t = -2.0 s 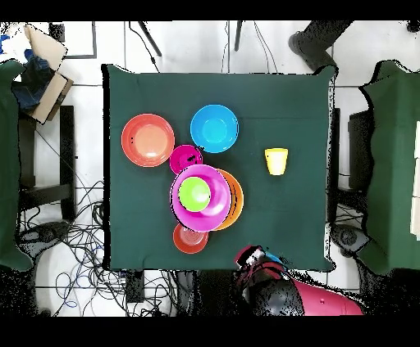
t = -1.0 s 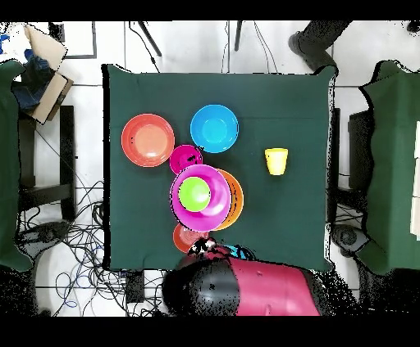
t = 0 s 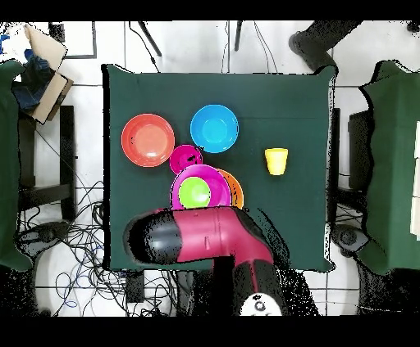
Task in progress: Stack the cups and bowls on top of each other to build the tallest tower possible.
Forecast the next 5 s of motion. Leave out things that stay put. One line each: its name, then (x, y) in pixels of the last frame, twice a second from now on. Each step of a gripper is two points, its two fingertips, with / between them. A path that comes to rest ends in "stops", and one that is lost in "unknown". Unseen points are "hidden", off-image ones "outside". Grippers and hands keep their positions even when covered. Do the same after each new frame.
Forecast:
large magenta bowl: (201, 198) (201, 198) (201, 198) (201, 211) (204, 217) (198, 200) (200, 209) (198, 202) (199, 208) (199, 202) (199, 206)
lime green cup: (194, 194) (194, 194) (194, 194) (195, 209) (198, 217) (192, 202) stops
gripper: (182, 225)/(182, 225) (196, 211)/(196, 211) (204, 211)/(204, 211) (221, 210)/(221, 210) (232, 212)/(232, 212) (234, 214)/(234, 214) (224, 221)/(224, 221) (226, 222)/(226, 222) (213, 219)/(213, 219) (195, 210)/(195, 210) (200, 209)/(200, 209)

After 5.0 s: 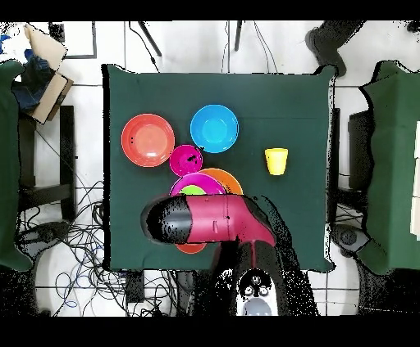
gripper: (201, 209)/(201, 209) (205, 203)/(211, 208) (207, 199)/(218, 210) (210, 200)/(221, 211) (216, 201)/(227, 213) (244, 204)/(253, 217) (280, 221)/(287, 234) (285, 234)/(293, 246) (272, 236)/(281, 246) (279, 233)/(288, 243) (301, 236)/(309, 249)

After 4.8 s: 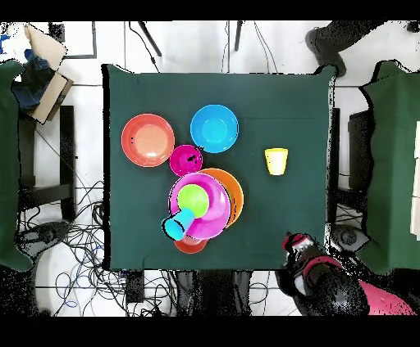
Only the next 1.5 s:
gripper: (294, 233)/(301, 245) (300, 239)/(311, 251) (297, 203)/(310, 212) (288, 167)/(302, 174)

